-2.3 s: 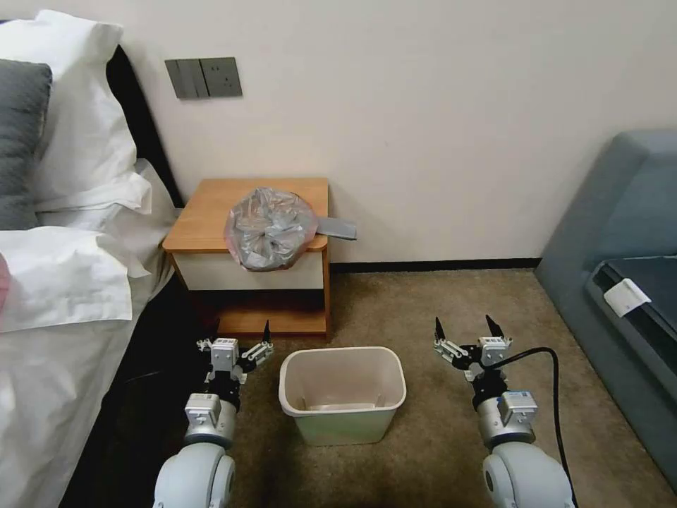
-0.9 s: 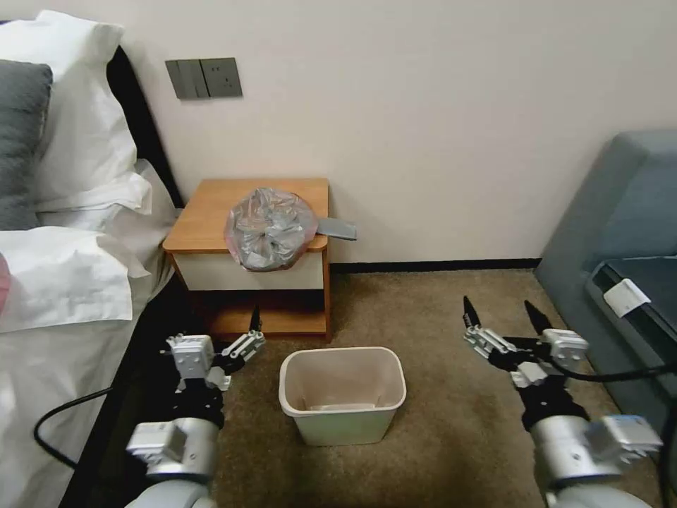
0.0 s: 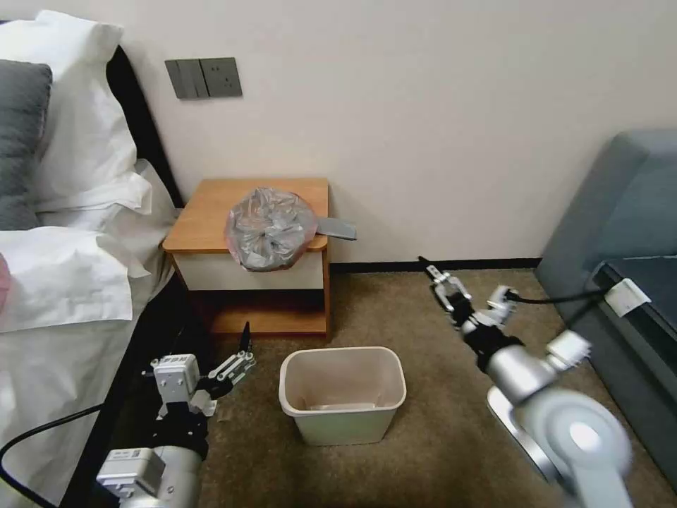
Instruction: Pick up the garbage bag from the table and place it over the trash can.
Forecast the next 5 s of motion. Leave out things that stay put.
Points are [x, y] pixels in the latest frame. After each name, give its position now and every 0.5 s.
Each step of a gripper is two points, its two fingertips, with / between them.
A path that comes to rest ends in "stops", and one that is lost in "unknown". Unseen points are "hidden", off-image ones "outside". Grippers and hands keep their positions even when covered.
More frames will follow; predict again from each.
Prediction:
gray garbage bag: [277, 229] [277, 228] [277, 228] [277, 228] [273, 242] [289, 340] [291, 377] [292, 383] [294, 381] [295, 378] [298, 377]
robot's left gripper: [186, 326]/[248, 321] [179, 339]/[241, 331] [178, 349]/[239, 340] [178, 346]/[239, 337] [177, 341]/[240, 333] [184, 326]/[246, 319] [183, 312]/[245, 304] [175, 304]/[238, 294] [208, 337]/[263, 333] [259, 357]/[303, 360] [249, 365]/[285, 364]
robot's right gripper: [437, 290]/[424, 262] [371, 266]/[366, 236] [344, 246]/[340, 220] [342, 232]/[340, 220] [340, 246]/[340, 245] [342, 311]/[342, 311] [356, 355]/[355, 355] [388, 371]/[370, 362] [456, 337]/[421, 321] [453, 343]/[419, 327] [452, 349]/[418, 332]

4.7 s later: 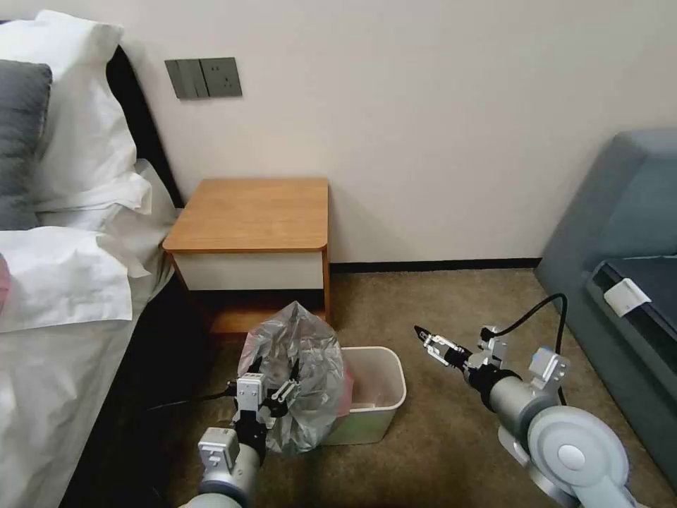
gray garbage bag: [296, 377] [300, 378] [304, 379] [310, 381] [313, 380] [317, 380] [320, 379] [319, 372] [317, 365] stops
pale green trash can: [343, 395] [343, 395] [343, 395] [343, 395] [344, 394] [345, 393] [346, 393] [346, 383] [347, 373] [345, 365] [341, 361]
robot's left gripper: [262, 359]/[299, 360] [246, 367]/[283, 366] [253, 370]/[288, 368] [261, 369]/[294, 368] [267, 370]/[299, 366] [273, 371]/[300, 369] [290, 370]/[296, 369] [286, 348]/[289, 348] [285, 334]/[288, 334] stops
robot's right gripper: [452, 346]/[417, 329] [452, 351]/[417, 334] [453, 357]/[418, 339] [453, 361]/[417, 343] [453, 367]/[417, 350] [452, 370]/[417, 352] [453, 366]/[417, 349] [406, 331]/[369, 339] [376, 346]/[338, 355] [365, 335]/[336, 343] [352, 338]/[343, 341]

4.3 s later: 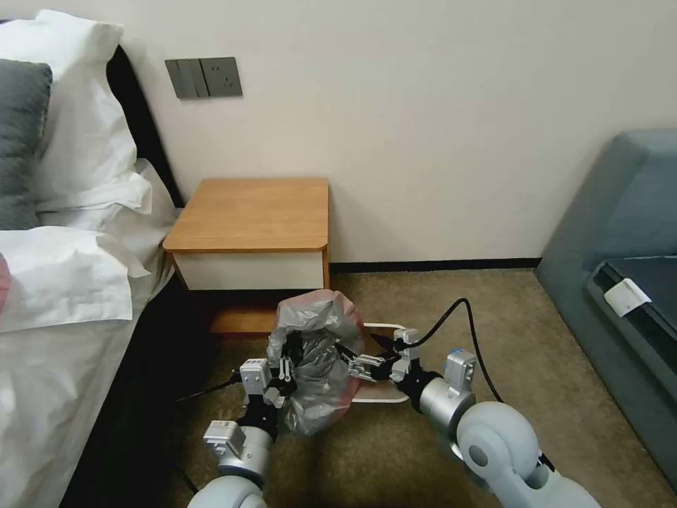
gray garbage bag: [316, 361] [316, 361] [316, 360] [318, 356] [324, 339] [324, 331] [321, 328] [320, 317] [319, 311] [319, 307] [319, 304]
pale green trash can: [347, 367] [343, 363] [339, 358] [338, 356] [348, 360] [350, 346] [344, 339] [337, 333] [336, 328] [337, 324] [337, 323]
robot's left gripper: [286, 334]/[290, 334] [285, 332]/[288, 331] [278, 333]/[281, 332] [272, 336]/[276, 335] [285, 336]/[288, 336] [284, 325]/[287, 324] [280, 322]/[283, 321] [276, 320]/[279, 319] [273, 320]/[276, 319] [275, 315]/[278, 314] [275, 314]/[278, 313]
robot's right gripper: [373, 337]/[337, 347] [357, 337]/[339, 343] [349, 342]/[349, 342] [363, 307]/[363, 307] [368, 269]/[368, 269] [389, 288]/[388, 288] [404, 285]/[388, 290] [444, 272]/[406, 277] [377, 313]/[343, 297] [368, 321]/[335, 303] [357, 315]/[332, 303]

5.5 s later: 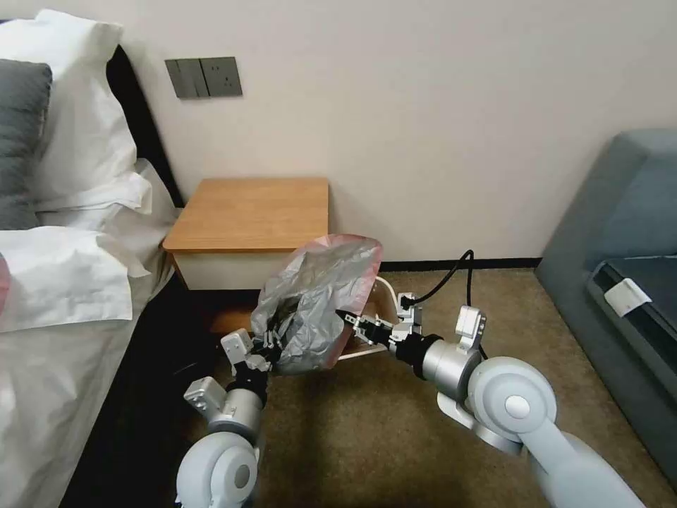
gray garbage bag: [315, 303] [313, 301] [311, 300] [313, 307] [314, 309] [316, 310] [319, 313] [321, 315] [324, 315] [331, 316] [338, 316]
pale green trash can: [333, 321] [327, 315] [321, 310] [321, 310] [321, 310] [323, 313] [327, 317] [329, 320] [332, 322] [338, 323] [346, 324]
robot's left gripper: [273, 315]/[276, 314] [272, 316]/[274, 315] [261, 311]/[263, 310] [261, 309]/[264, 307] [262, 309]/[265, 307] [262, 311]/[265, 309] [268, 314]/[271, 312] [269, 314]/[272, 313] [272, 315]/[275, 314] [274, 319]/[276, 318] [281, 323]/[284, 322]
robot's right gripper: [345, 315]/[339, 313] [341, 310]/[341, 310] [361, 330]/[361, 330] [364, 346]/[364, 346] [384, 338]/[383, 338] [443, 284]/[422, 285] [403, 275]/[362, 294] [400, 267]/[360, 285] [387, 266]/[369, 273] [384, 260]/[384, 260] [402, 264]/[402, 264]

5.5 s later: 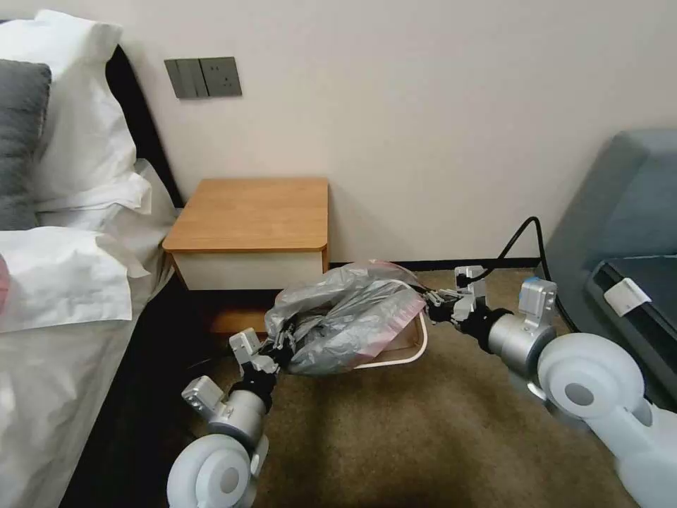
gray garbage bag: [345, 316] [342, 316] [344, 315] [348, 316] [348, 312] [348, 308] [348, 304] [351, 302] [354, 300] stops
pale green trash can: [354, 326] [350, 319] [350, 315] [353, 319] [352, 314] [350, 309] [348, 304] [351, 302] stops
robot's left gripper: [291, 315]/[294, 314] [289, 311]/[291, 310] [290, 311]/[292, 309] [291, 307]/[293, 305] [287, 303]/[288, 302] [286, 305]/[287, 304] [291, 308]/[293, 307] [296, 307]/[297, 306] [298, 305]/[299, 304] [299, 304]/[300, 303] [296, 296]/[297, 294]
robot's right gripper: [407, 287]/[407, 287] [410, 293]/[410, 293] [415, 301]/[412, 301] [444, 319]/[417, 317] [465, 329]/[418, 327] [473, 311]/[434, 294] [434, 291]/[414, 266] [423, 276]/[415, 259] [418, 264]/[418, 262] [420, 272]/[420, 271] [424, 285]/[424, 285]

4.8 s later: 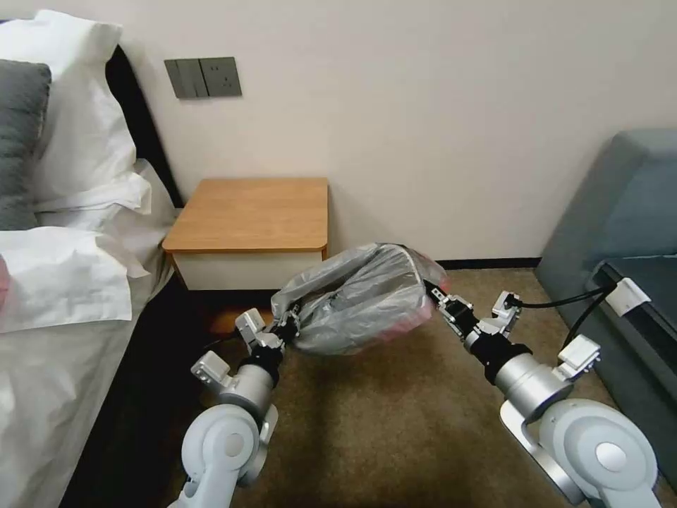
gray garbage bag: [358, 297] [353, 295] [349, 294] [347, 292] [345, 291] [345, 306] [347, 319] [349, 323] [351, 327] [348, 336] [342, 348]
pale green trash can: [355, 300] [352, 298] [349, 296] [347, 295] [345, 294] [345, 310] [347, 323] [349, 327] [351, 331] [348, 340] [343, 354]
robot's left gripper: [297, 298]/[299, 296] [294, 295]/[296, 294] [294, 298]/[296, 297] [293, 300]/[294, 298] [288, 297]/[289, 296] [288, 304]/[290, 303] [292, 305]/[294, 305] [292, 303]/[294, 303] [295, 305]/[297, 304] [292, 308]/[294, 308] [287, 331]/[289, 331]
robot's right gripper: [424, 284]/[424, 284] [424, 284]/[424, 284] [421, 290]/[421, 290] [424, 299]/[419, 297] [445, 312]/[425, 305] [436, 267]/[399, 284] [320, 322]/[311, 350] [318, 325]/[318, 326] [325, 325]/[325, 325] [327, 324]/[327, 324] [348, 303]/[347, 304]

